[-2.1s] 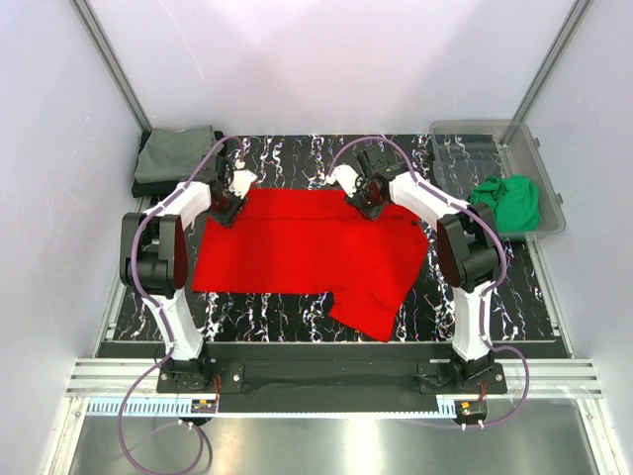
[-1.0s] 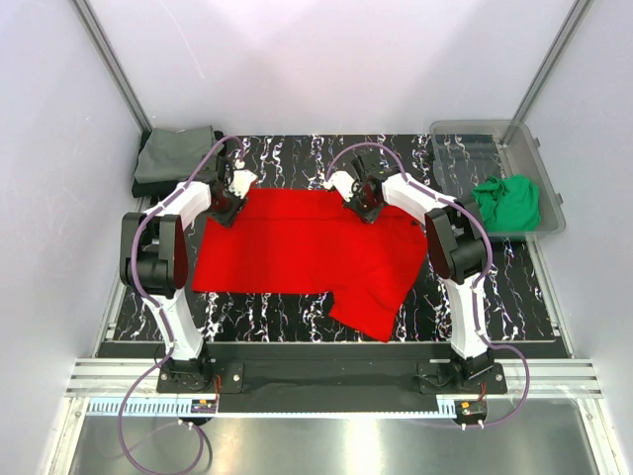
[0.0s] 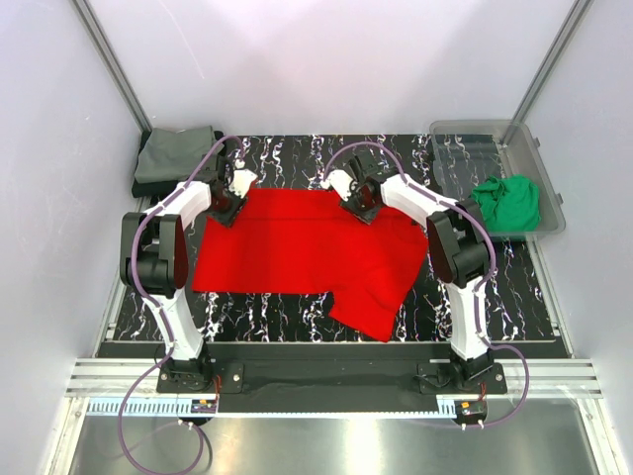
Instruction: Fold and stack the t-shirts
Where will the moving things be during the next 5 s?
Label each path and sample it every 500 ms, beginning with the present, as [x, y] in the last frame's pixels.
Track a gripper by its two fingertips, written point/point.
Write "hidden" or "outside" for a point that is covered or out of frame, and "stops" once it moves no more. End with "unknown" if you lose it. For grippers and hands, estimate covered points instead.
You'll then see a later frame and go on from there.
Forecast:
right gripper: [357, 217]/[368, 224] [360, 216]/[371, 223] [364, 215]/[375, 222] [354, 217]/[366, 223] [351, 228]/[363, 234] [349, 229]/[360, 236] [347, 230]/[359, 237] [351, 230]/[363, 237] [370, 223]/[382, 230] [393, 226]/[407, 225] [400, 235]/[417, 226]

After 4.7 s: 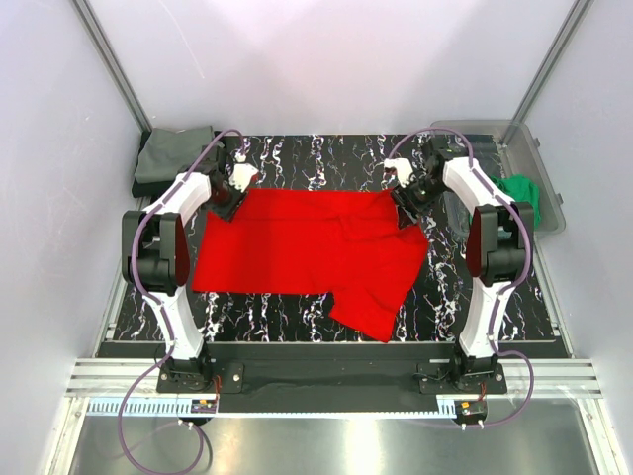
left gripper: [217, 214]/[228, 221] [219, 215]/[231, 223] [220, 217]/[231, 226] [220, 217]/[232, 226] [221, 217]/[232, 227] [221, 217]/[232, 227] [221, 216]/[232, 225] [221, 212]/[233, 221] [224, 199]/[235, 207] [226, 197]/[237, 205] [230, 189]/[239, 196]
right gripper: [401, 228]/[415, 223] [398, 236]/[416, 226] [390, 232]/[412, 222] [392, 236]/[412, 227] [394, 239]/[413, 229] [396, 228]/[414, 222] [401, 220]/[415, 215] [406, 211]/[416, 208] [405, 198]/[414, 196] [408, 192]/[415, 190] [409, 187]/[416, 185]

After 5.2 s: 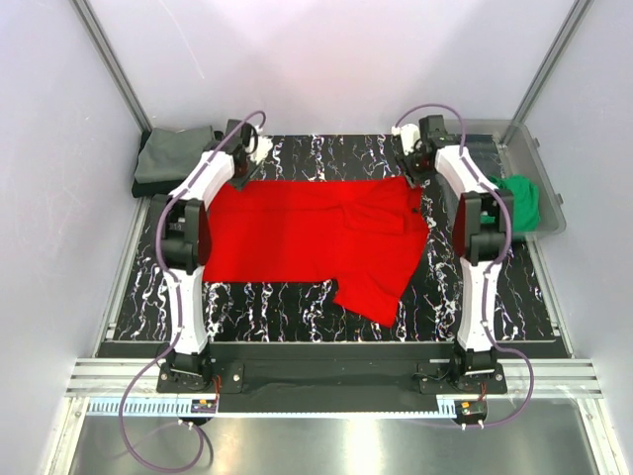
left gripper: [231, 184]/[239, 190] [227, 226]/[238, 235] [225, 237]/[237, 245] [224, 243]/[236, 252] [224, 243]/[236, 252] [224, 243]/[237, 252] stops
right gripper: [409, 186]/[417, 184] [368, 209]/[380, 211] [353, 222]/[365, 220] [343, 231]/[355, 228] [343, 228]/[355, 224] stops

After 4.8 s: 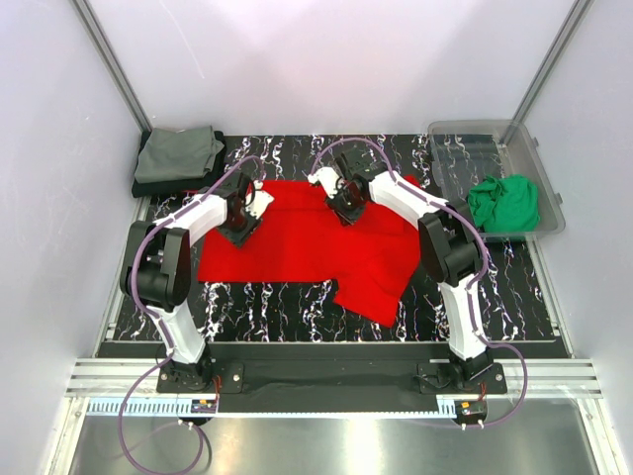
left gripper: [226, 238]/[238, 247] [226, 238]/[238, 247] [226, 247]/[240, 256] [225, 248]/[241, 259] [221, 247]/[239, 259] [214, 248]/[232, 259] [204, 251]/[222, 262] [198, 258]/[212, 269] [193, 265]/[203, 275] [193, 273]/[202, 282] [197, 276]/[202, 280]
right gripper: [343, 225]/[354, 223] [345, 224]/[355, 226] [390, 272]/[404, 277] [404, 303]/[417, 306] [408, 324]/[420, 325] [406, 328]/[417, 330] [400, 319]/[409, 321] [399, 313]/[406, 315] [398, 308]/[404, 310] [397, 307]/[403, 309] [396, 298]/[402, 300]

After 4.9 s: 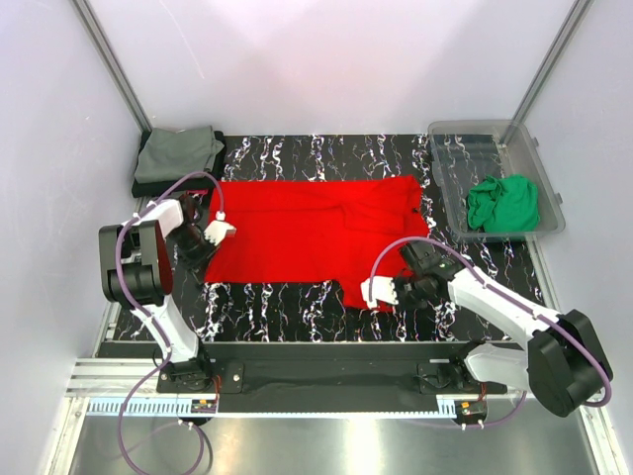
red t-shirt: [320, 237] [319, 228] [317, 219] stops
left gripper: [197, 279]/[202, 283] [197, 254]/[201, 258] [197, 230]/[201, 233] [200, 214]/[204, 217] [205, 203]/[210, 206] [206, 205]/[212, 208] [206, 212]/[216, 218] [207, 229]/[218, 237] stops
right gripper: [397, 305]/[403, 307] [393, 254]/[399, 256] [389, 203]/[395, 205] [383, 183]/[388, 185] [383, 176]/[389, 178] [381, 175]/[387, 177] [380, 175]/[389, 179] [381, 189]/[392, 194] [372, 210]/[386, 212] [366, 216]/[380, 214] [357, 189]/[372, 191]

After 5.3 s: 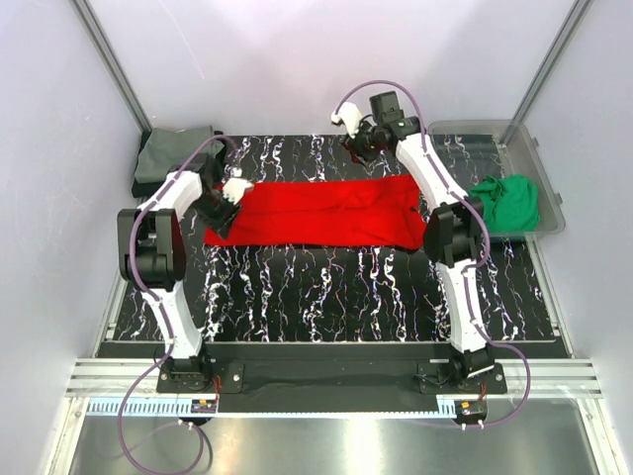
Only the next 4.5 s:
red t-shirt: [318, 214] [318, 214] [318, 214] [318, 214] [318, 215] [318, 215] [318, 216] [318, 226] stops
left gripper: [213, 231]/[224, 238] [218, 224]/[228, 233] [216, 227]/[225, 236] [214, 230]/[222, 238] [209, 233]/[216, 241] [206, 236]/[211, 242] [204, 240]/[208, 245] [210, 269]/[214, 274] [213, 281]/[218, 287] [212, 280]/[218, 287]
right gripper: [353, 160]/[367, 165] [362, 212]/[376, 211] [357, 213]/[371, 212] [353, 192]/[365, 194] [339, 189]/[351, 193] [346, 190]/[358, 194] [359, 198]/[371, 204] [388, 214]/[399, 214] [404, 230]/[416, 224] [405, 232]/[418, 225]

